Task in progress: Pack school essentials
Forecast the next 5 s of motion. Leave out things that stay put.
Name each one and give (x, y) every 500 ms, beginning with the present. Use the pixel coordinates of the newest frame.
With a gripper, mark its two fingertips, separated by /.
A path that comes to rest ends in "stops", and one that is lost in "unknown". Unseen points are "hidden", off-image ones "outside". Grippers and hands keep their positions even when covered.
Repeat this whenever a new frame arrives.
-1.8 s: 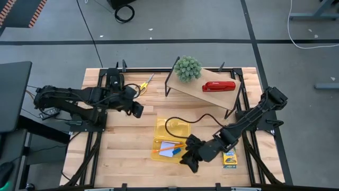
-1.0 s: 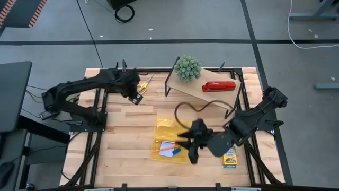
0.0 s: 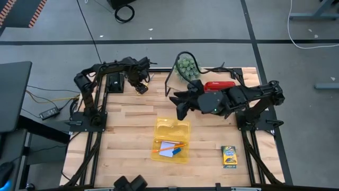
yellow-handled scissors: (145, 85) (145, 85) (145, 85) (145, 85) (145, 85) hidden hidden hidden hidden (167, 111) (173, 132)
robot's left gripper: (136, 87)/(140, 91) (137, 88)/(141, 92) (137, 91)/(141, 95) (138, 91)/(141, 95) (140, 93)/(141, 94) (139, 92)/(141, 94) (136, 91)/(137, 93) (137, 90)/(139, 91) (145, 98)/(146, 101) (160, 118)/(160, 121) (162, 137)/(161, 140)
robot's right gripper: (169, 98)/(174, 94) (172, 104)/(176, 100) (172, 104)/(176, 100) (173, 104)/(177, 101) (173, 105)/(177, 101) (173, 105)/(177, 101) (173, 105)/(178, 101) (174, 106)/(178, 101) (183, 101)/(187, 97) (197, 95)/(201, 91) (200, 105)/(203, 100)

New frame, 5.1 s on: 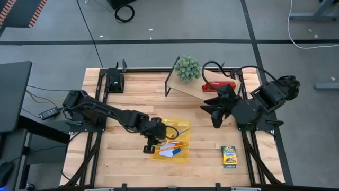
yellow-handled scissors: (174, 136) (171, 145) (169, 150) (169, 151) stops
robot's left gripper: (161, 139)/(161, 143) (159, 147)/(158, 150) (159, 149)/(158, 152) (159, 149)/(158, 154) (160, 145)/(159, 152) (168, 131)/(168, 138) (166, 116)/(167, 123) (158, 112)/(159, 119) (157, 112)/(157, 118) stops
robot's right gripper: (201, 107)/(204, 102) (205, 112)/(208, 107) (205, 113)/(208, 108) (205, 113)/(208, 108) (206, 119)/(209, 115) (206, 144)/(213, 140) (209, 157)/(217, 155) (214, 159)/(223, 157) (219, 153)/(228, 153) (220, 152)/(228, 151) (217, 156)/(224, 156)

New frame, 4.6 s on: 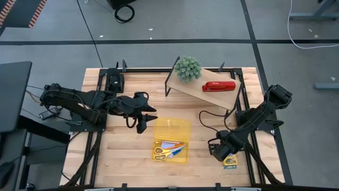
crayon box: (229, 157) (228, 159) (227, 160) (226, 162) (225, 163) (219, 162) (210, 160) (203, 158) stops
robot's right gripper: (220, 152)/(228, 152) (218, 157)/(225, 156) (226, 160)/(231, 158) (228, 161)/(234, 158) (227, 162)/(233, 159) (213, 156)/(219, 154) (204, 154)/(209, 152) (206, 154)/(209, 151) (204, 153)/(207, 151) stops

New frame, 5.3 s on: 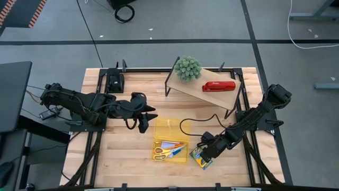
crayon box: (201, 158) (201, 158) (201, 159) (201, 159) (201, 159) (201, 159) (201, 161) (194, 153) (182, 143) (174, 144) (172, 147)
robot's right gripper: (202, 154)/(205, 151) (203, 153)/(205, 151) (204, 152)/(205, 151) (201, 152)/(204, 149) (202, 152)/(204, 150) (202, 151)/(203, 150) (203, 154)/(203, 154) (198, 149)/(198, 149) (186, 136)/(186, 136) (176, 139)/(176, 139) (174, 145)/(174, 145)

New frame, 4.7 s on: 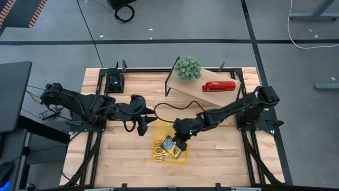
crayon box: (172, 147) (173, 147) (174, 148) (174, 148) (174, 148) (174, 148) (174, 149) (174, 152) stops
robot's right gripper: (173, 141)/(173, 140) (175, 145)/(175, 145) (175, 144)/(175, 142) (175, 149)/(175, 146) (174, 140)/(174, 137) (172, 134)/(174, 131) (170, 139)/(171, 136) (171, 143)/(172, 140) (173, 150)/(174, 146) (176, 148)/(177, 143) (177, 149)/(178, 144)

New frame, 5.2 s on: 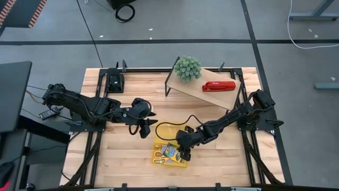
robot's left gripper: (156, 115)/(158, 121) (156, 115)/(158, 121) (156, 115)/(158, 121) (156, 115)/(158, 121) (156, 115)/(158, 121) (156, 115)/(158, 121) (156, 115)/(158, 121) (150, 105)/(153, 110) (154, 101)/(156, 105) (155, 106)/(158, 108) (157, 114)/(161, 115)
robot's right gripper: (177, 149)/(178, 144) (175, 149)/(176, 145) (176, 148)/(176, 146) (176, 148)/(176, 148) (174, 152)/(174, 152) (176, 153)/(176, 153) (175, 153)/(175, 151) (174, 153)/(174, 150) (180, 163)/(181, 160) (188, 160)/(189, 157) (193, 160)/(194, 157)

